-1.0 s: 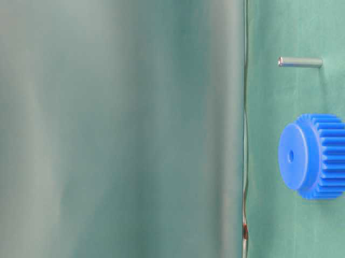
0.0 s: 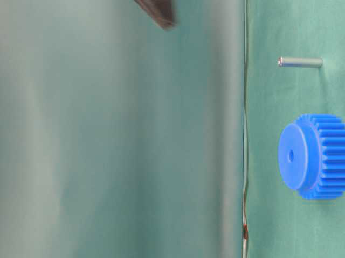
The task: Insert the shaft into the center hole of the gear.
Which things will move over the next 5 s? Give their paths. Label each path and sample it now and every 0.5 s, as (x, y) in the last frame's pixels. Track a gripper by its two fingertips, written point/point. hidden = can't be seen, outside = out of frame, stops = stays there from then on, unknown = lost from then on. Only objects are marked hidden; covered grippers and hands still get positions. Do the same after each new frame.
metal shaft: (300, 62) (300, 62) (300, 62) (298, 62) (279, 62) (258, 87) (244, 127) (234, 158) (244, 158) (254, 157) (264, 156)
black robot gripper: (169, 27)/(171, 25) (262, 58)/(248, 57) (297, 67)/(281, 64) (292, 66)/(283, 65) (271, 67)/(266, 66) (250, 91)/(246, 90) (235, 132)/(231, 130) (225, 163)/(221, 161) (235, 163)/(231, 160) (245, 163)/(241, 160) (256, 163)/(251, 160)

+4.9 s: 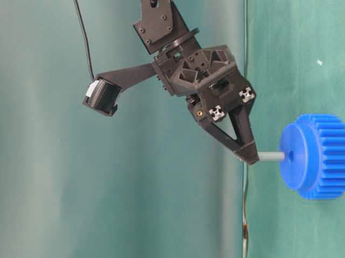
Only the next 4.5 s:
metal shaft: (261, 156) (272, 156) (282, 156) (290, 156) (295, 156) (301, 156) stops
black robot gripper: (253, 163)/(249, 160) (265, 162)/(261, 160) (275, 162)/(271, 159) (283, 162)/(278, 160) (288, 162)/(283, 159) (294, 165)/(282, 157) (239, 156)/(230, 148) (174, 103)/(173, 98) (141, 45)/(143, 44) (134, 18)/(137, 17)

